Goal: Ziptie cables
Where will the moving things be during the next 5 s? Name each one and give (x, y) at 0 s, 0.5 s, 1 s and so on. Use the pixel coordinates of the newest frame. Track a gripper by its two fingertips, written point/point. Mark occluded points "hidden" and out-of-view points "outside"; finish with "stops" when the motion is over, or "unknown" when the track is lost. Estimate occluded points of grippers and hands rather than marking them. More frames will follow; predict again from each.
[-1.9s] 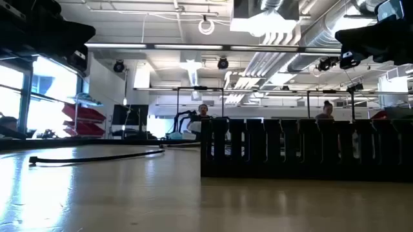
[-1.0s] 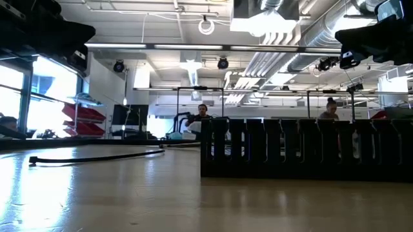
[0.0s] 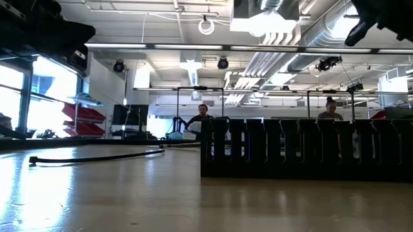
black zip tie: (97, 159) (97, 159) (97, 159) (97, 159) (97, 159) (97, 159) (97, 159) (97, 159) (93, 159) (83, 160) (80, 161)
multicoloured cable bundle: (203, 146) (203, 146) (203, 146) (203, 146) (203, 146) (203, 146) (203, 146) (199, 146) (184, 132) (157, 96) (123, 88)
robot's left gripper: (93, 28)/(93, 28) (93, 22)/(93, 22) (100, 25)/(100, 25) (99, 22)/(99, 22) (99, 23)/(99, 23) (99, 23)/(99, 23) (99, 23)/(99, 23) (99, 23)/(99, 23) (94, 8)/(94, 8) outside outside
robot's right gripper: outside (287, 19)/(287, 19) (191, 60)/(192, 62) (157, 117)/(164, 119) (164, 130)/(172, 131) (183, 138)/(190, 138) (188, 150)/(194, 148) (193, 151)/(194, 150) (177, 122)/(177, 122) (113, 30)/(113, 30) outside

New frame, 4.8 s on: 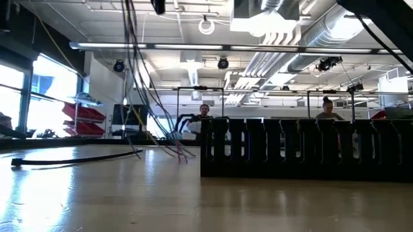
black zip tie: (77, 160) (83, 161) (88, 161) (96, 160) (105, 158) stops
multicoloured cable bundle: (140, 74) (98, 110) (55, 145) (42, 155) (37, 159) stops
black slotted cable tray: (313, 150) (313, 150) (313, 150) (313, 150) (313, 150) (313, 150) (313, 150) (313, 150) (316, 148) (289, 88) (300, 115)
robot's right gripper: outside outside (58, 82)/(58, 82) (83, 88)/(86, 101) (84, 77)/(90, 95) (176, 40)/(175, 50) (303, 50)/(280, 71) (411, 116)/(375, 125) outside/(405, 171) (296, 108)/(296, 108) (279, 130)/(279, 130)

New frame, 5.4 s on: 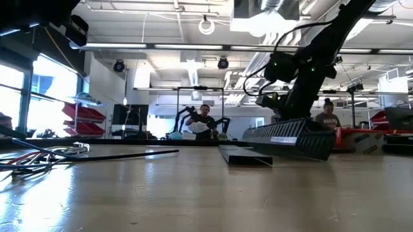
multicoloured cable bundle: (37, 159) (37, 159) (37, 159) (37, 159) (37, 159) (37, 159) (37, 159) (37, 159) (37, 159) (39, 157) (72, 109)
black slotted cable tray: (290, 138) (281, 141) stops
flat black tray cover: (244, 155) (250, 155) (250, 155) (243, 155) (227, 151) stops
robot's left gripper: outside outside outside (104, 7)/(104, 7) (110, 13)/(110, 13) (120, 31)/(120, 31) (111, 66)/(111, 66) (72, 119)/(84, 121) (70, 144)/(80, 146) (83, 132)/(83, 133) (109, 17)/(109, 17)
robot's right gripper: (276, 149)/(277, 149) (253, 132)/(262, 138) (236, 96)/(240, 102) (250, 153)/(251, 156) (215, 130)/(222, 133) (174, 87)/(175, 94) (188, 122)/(191, 122) (195, 126)/(197, 126) (204, 122)/(203, 122) (242, 89)/(242, 88) (268, 12)/(269, 19)

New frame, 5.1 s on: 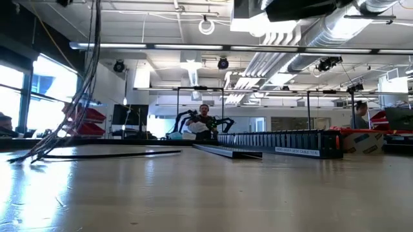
black zip tie: (110, 156) (131, 154) (134, 153) (134, 154) (134, 155) (134, 155) (134, 155) (134, 149) (134, 138) (133, 133) (143, 136)
multicoloured cable bundle: (80, 97) (99, 70) (131, 92) (170, 120) (212, 148) (229, 159) (229, 159) (229, 159) (229, 159) (230, 159) (234, 159)
robot's left gripper: outside outside (177, 23)/(177, 23) (259, 39)/(259, 39) (315, 118)/(324, 116) (149, 85)/(149, 82) (62, 137)/(49, 142) (75, 152)/(61, 159) (87, 142)/(86, 142) (98, 112)/(98, 112) (84, 114)/(78, 115)
robot's right gripper: (266, 14)/(268, 20) (259, 30)/(263, 33) (279, 12)/(279, 19) outside outside (285, 16)/(285, 30) (236, 46)/(241, 54) (222, 56)/(228, 64) (180, 65)/(178, 74) (105, 119)/(107, 115) (130, 150)/(130, 150)

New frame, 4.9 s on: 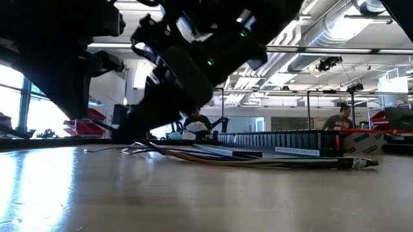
black zip tie: (132, 137) (185, 129) (186, 129) (181, 130) (176, 132) (172, 133) (172, 133) (152, 152) (145, 148) (139, 144) (140, 137)
multicoloured cable bundle: (231, 159) (244, 160) (244, 160) (235, 160) (225, 159) (216, 159) (216, 159) (205, 158) (179, 153) (152, 148) (147, 146)
robot's left gripper: (85, 116)/(80, 117) (149, 109)/(141, 114) (161, 146)/(149, 154) (149, 170)/(141, 172) (126, 167)/(126, 167) (161, 136)/(155, 140) (154, 155)/(146, 155) (109, 159)/(101, 152) (110, 158)/(106, 156) (107, 138)/(104, 137) (134, 108)/(128, 102)
robot's right gripper: (119, 141)/(119, 141) (180, 63)/(180, 63) (198, 55)/(198, 55) (194, 81)/(194, 81) (169, 102)/(169, 102) (171, 105)/(171, 105) (171, 107)/(171, 107) (168, 118)/(168, 118) (137, 130)/(137, 130) (145, 139)/(145, 139) (134, 123)/(134, 123)

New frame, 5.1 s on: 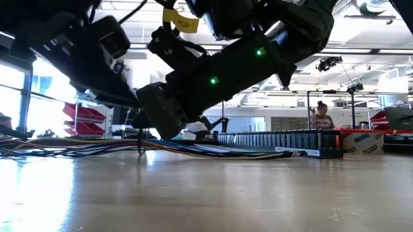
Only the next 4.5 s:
black zip tie: (140, 135) (143, 136) (147, 138) (140, 133) (134, 131) (133, 138) (134, 142) (137, 138) (141, 132) (141, 126)
robot's left gripper: (144, 103)/(139, 96) (161, 114)/(160, 109) (162, 112)/(162, 112) (150, 111)/(150, 111) (141, 110)/(141, 110) (142, 139)/(142, 139) (143, 138)/(143, 138) (146, 130)/(146, 130) (145, 118)/(145, 118) (156, 101)/(156, 101)
robot's right gripper: (135, 124)/(135, 124) (138, 129)/(138, 129) (139, 131)/(139, 131) (136, 135)/(138, 133) (156, 113)/(162, 111) (149, 140)/(153, 145) (128, 144)/(133, 146) (132, 147)/(132, 147) (164, 140)/(164, 140) (158, 117)/(158, 117)

